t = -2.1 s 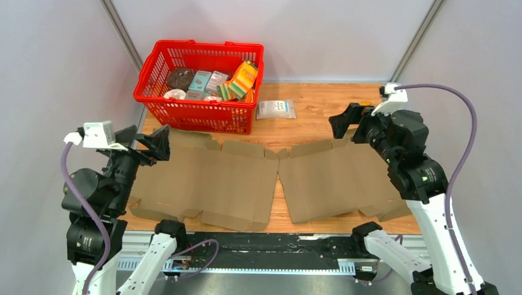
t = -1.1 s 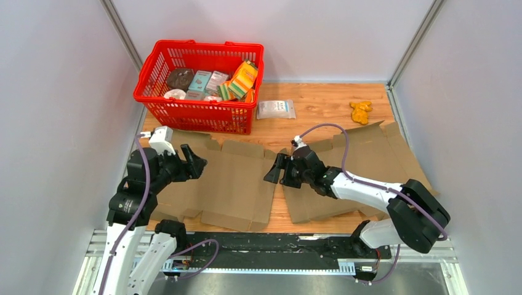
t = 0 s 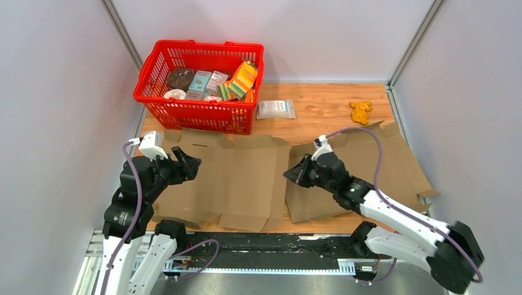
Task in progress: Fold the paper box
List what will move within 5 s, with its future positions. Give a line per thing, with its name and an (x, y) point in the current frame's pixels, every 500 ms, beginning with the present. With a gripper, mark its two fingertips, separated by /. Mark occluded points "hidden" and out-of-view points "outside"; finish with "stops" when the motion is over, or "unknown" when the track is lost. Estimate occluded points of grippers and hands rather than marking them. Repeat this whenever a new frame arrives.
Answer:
brown cardboard box blank: (221, 180) (262, 187) (272, 191) (274, 194) (273, 192) (270, 192) (264, 198) (267, 200) (269, 202) (269, 207) (269, 212)
robot's left gripper: (183, 162)/(200, 159) (182, 168)/(198, 160) (179, 196)/(194, 184) (191, 216)/(200, 203) (194, 201)/(194, 201) (193, 181)/(193, 181) (196, 177)/(196, 177) (211, 166)/(211, 166) (212, 168)/(212, 168) (204, 161)/(205, 161) (213, 146)/(220, 148)
robot's right gripper: (286, 174)/(286, 174) (335, 185)/(335, 185) (324, 174)/(348, 180) (298, 165)/(322, 164) (298, 168)/(320, 166) (277, 147)/(299, 135) (255, 138)/(271, 119) (239, 148)/(243, 121) (233, 158)/(231, 141) (237, 153)/(237, 153) (254, 153)/(254, 153)

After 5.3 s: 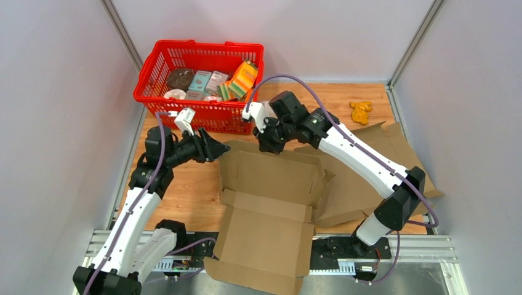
brown cardboard box blank: (268, 215) (273, 210) (277, 205) (278, 201) (279, 197) (279, 194) (278, 193) (277, 192) (274, 192) (271, 191) (269, 191)
robot's left gripper: (222, 147)/(229, 147) (233, 136)/(241, 137) (253, 139)/(259, 140) (228, 154)/(234, 155) (221, 171)/(234, 171) (211, 160)/(223, 160) (211, 168)/(227, 167) (225, 148)/(231, 148) (218, 147)/(218, 147) (220, 161)/(225, 162) (246, 161)/(250, 163)
robot's right gripper: (262, 148)/(262, 148) (270, 139)/(270, 139) (272, 134)/(272, 134) (274, 134)/(274, 134) (273, 134)/(273, 134) (273, 134)/(273, 134) (272, 133)/(272, 133) (272, 132)/(272, 132) (270, 132)/(270, 132) (268, 129)/(268, 129) (268, 128)/(268, 128)

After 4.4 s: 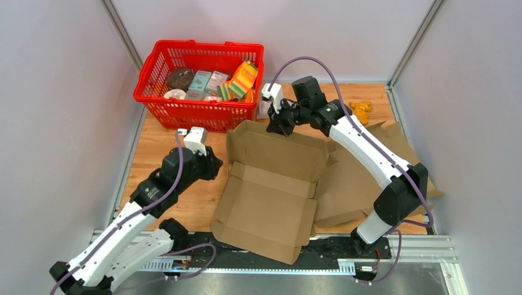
brown cardboard box blank: (271, 191) (270, 191) (268, 190) (267, 190) (267, 195) (266, 196) (265, 196) stops
robot's left gripper: (218, 160)/(222, 161) (246, 162)/(250, 163) (232, 163)/(243, 165) (232, 168)/(243, 170) (243, 172)/(252, 174) (228, 158)/(239, 160) (221, 131)/(234, 134) (225, 134)/(236, 139) (232, 137)/(232, 137) (224, 142)/(224, 142) (224, 144)/(224, 144)
robot's right gripper: (268, 129)/(268, 129) (268, 128)/(268, 128) (267, 129)/(267, 129) (267, 130)/(267, 130) (266, 136)/(266, 136) (264, 136)/(264, 136) (260, 136)/(260, 136) (259, 138)/(259, 138) (258, 136)/(259, 134) (276, 135)/(297, 126) (258, 141)/(273, 153)

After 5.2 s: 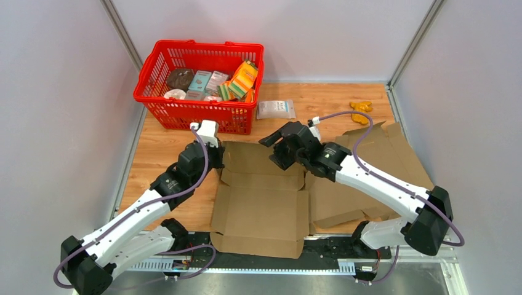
brown cardboard box blank: (262, 199) (261, 200) (263, 200) (273, 200) (276, 199) (281, 184) (281, 183) (279, 189) (278, 190) (276, 191) (274, 193)
flat brown cardboard sheet: (365, 175) (365, 175) (365, 175) (365, 175) (365, 175) (367, 162) stops
robot's left gripper: (223, 146)/(223, 146) (223, 148)/(223, 148) (222, 150)/(222, 150) (213, 155)/(222, 157) (195, 165)/(206, 164) (213, 165)/(227, 166) (224, 160)/(232, 162) (225, 167)/(234, 169) (227, 167)/(234, 168) (223, 165)/(229, 165) (223, 161)/(224, 161)
robot's right gripper: (262, 140)/(271, 154) (262, 141)/(265, 148) (263, 141)/(269, 151) (262, 141)/(262, 141) (268, 136)/(268, 137) (266, 130)/(266, 130) (261, 129)/(261, 129) (259, 137)/(259, 137) (258, 138)/(258, 138) stops

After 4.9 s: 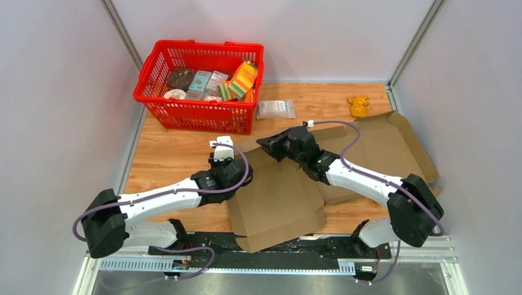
brown cardboard box blank: (274, 193) (273, 193) (272, 193) (268, 195) (260, 193) (256, 194) stops
robot's left gripper: (220, 162)/(226, 161) (219, 161)/(225, 160) (221, 160)/(227, 159) (221, 163)/(221, 163) (212, 161)/(212, 161) (208, 163)/(208, 163) stops
robot's right gripper: (258, 141)/(258, 141) (262, 141)/(262, 141) (262, 141)/(262, 141) (258, 144)/(259, 145) (267, 157)/(285, 156) (272, 141)/(291, 138) (273, 145)/(281, 147) (270, 141)/(277, 145) (272, 168)/(277, 167) (286, 159)/(286, 159) (281, 167)/(281, 167)

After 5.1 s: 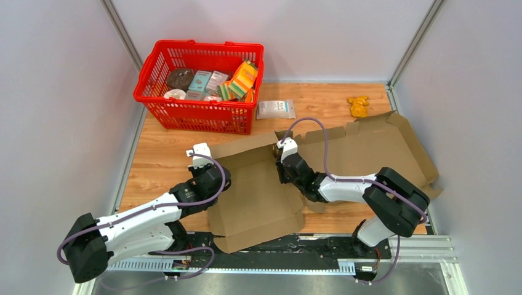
robot's right gripper: (278, 168)/(278, 168) (282, 170)/(284, 170) (296, 177)/(297, 177) (285, 169)/(297, 166) (284, 150)/(288, 149) (283, 158)/(283, 158) (275, 168)/(285, 165) (296, 156)/(312, 150) (272, 156)/(281, 146) (269, 147)/(276, 142) (271, 142)/(272, 142)

